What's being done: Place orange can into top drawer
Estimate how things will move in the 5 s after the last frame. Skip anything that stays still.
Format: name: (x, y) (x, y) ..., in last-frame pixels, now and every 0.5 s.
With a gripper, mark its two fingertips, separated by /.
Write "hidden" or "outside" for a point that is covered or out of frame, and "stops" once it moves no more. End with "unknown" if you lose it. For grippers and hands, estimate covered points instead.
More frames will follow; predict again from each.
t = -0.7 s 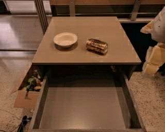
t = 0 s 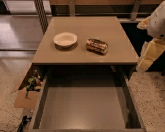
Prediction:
orange can: (97, 46) (97, 46) (97, 46) (97, 46) (97, 46) (97, 46) (97, 46) (97, 46) (97, 46) (97, 46) (102, 45)
robot gripper: (140, 70)/(137, 26) (126, 67)/(128, 27) (113, 63)/(119, 27) (102, 60)/(111, 32) (98, 58)/(108, 38) (98, 58)/(108, 39) (99, 55)/(107, 41) (100, 52)/(105, 43) (100, 52)/(104, 44) (100, 52)/(104, 44) (105, 51)/(110, 42)

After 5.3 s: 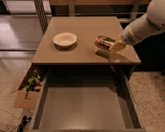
orange can: (106, 44) (113, 47) (118, 57) (120, 68) (114, 74) (109, 82) (103, 92) (96, 95) (92, 97) stops
robot gripper: (110, 50)/(115, 41) (117, 54)/(122, 44) (122, 66)/(127, 53) (123, 78)/(129, 64) (118, 83)/(123, 70) (113, 91)/(117, 77) (106, 101)/(110, 88) (99, 103)/(104, 90) (95, 105)/(100, 93) stops

